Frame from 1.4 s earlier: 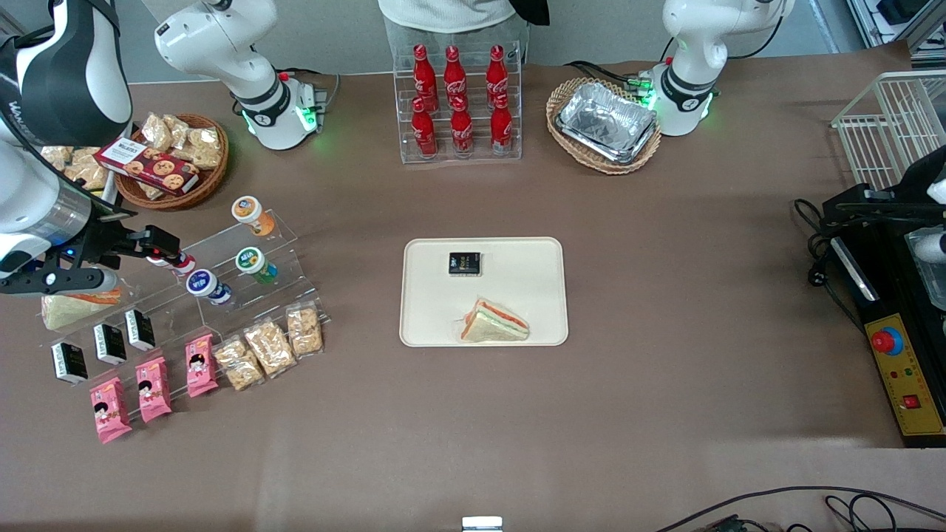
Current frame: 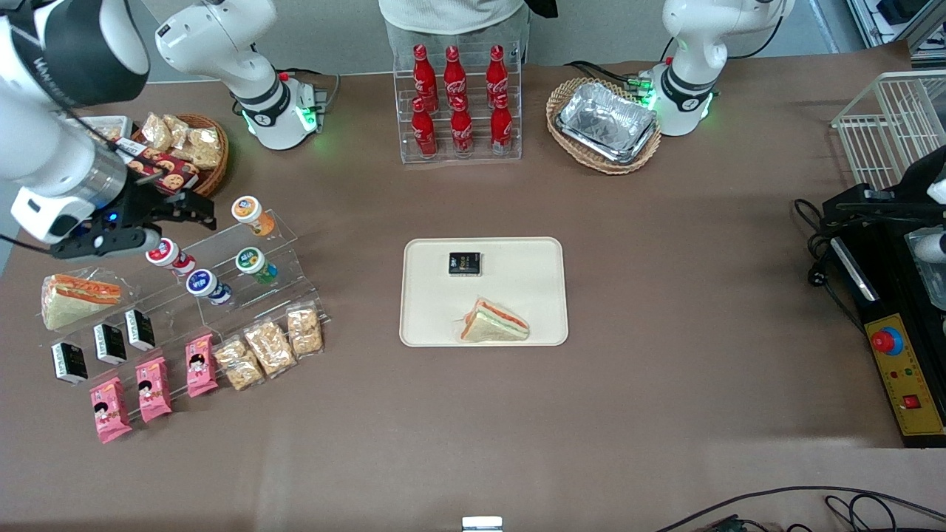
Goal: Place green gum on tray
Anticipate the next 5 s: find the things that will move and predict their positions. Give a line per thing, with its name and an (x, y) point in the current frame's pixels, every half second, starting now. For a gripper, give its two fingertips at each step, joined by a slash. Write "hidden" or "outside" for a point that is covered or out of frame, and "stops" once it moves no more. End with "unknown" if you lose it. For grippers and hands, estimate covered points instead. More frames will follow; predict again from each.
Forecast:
green gum bottle with white lid: (256, 265) (256, 265) (256, 265) (256, 265) (256, 265) (256, 265) (254, 265) (231, 266) (206, 233) (268, 208) (334, 213)
gripper: (163, 233)/(213, 225) (172, 222)/(220, 214) (200, 247)/(244, 240) (219, 267)/(262, 262) (229, 269)/(270, 265) (234, 265)/(269, 262) (243, 266)/(268, 265) (214, 262)/(241, 260) (186, 229)/(216, 225) (251, 191)/(282, 188) (321, 203)/(351, 202)

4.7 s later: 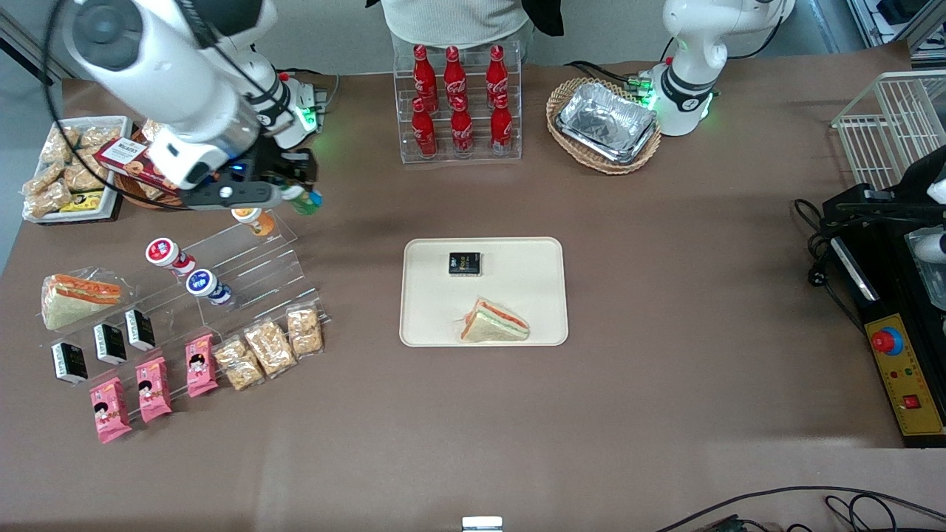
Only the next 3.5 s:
green gum bottle with white lid: (299, 197) (367, 227) hidden hidden hidden hidden hidden (423, 259)
gripper: (280, 188)/(311, 186) (350, 219)/(379, 218) (378, 237)/(405, 237) (406, 244)/(430, 245) (412, 254)/(435, 256) (412, 255)/(437, 257) (390, 260)/(429, 263) (235, 265)/(281, 265)

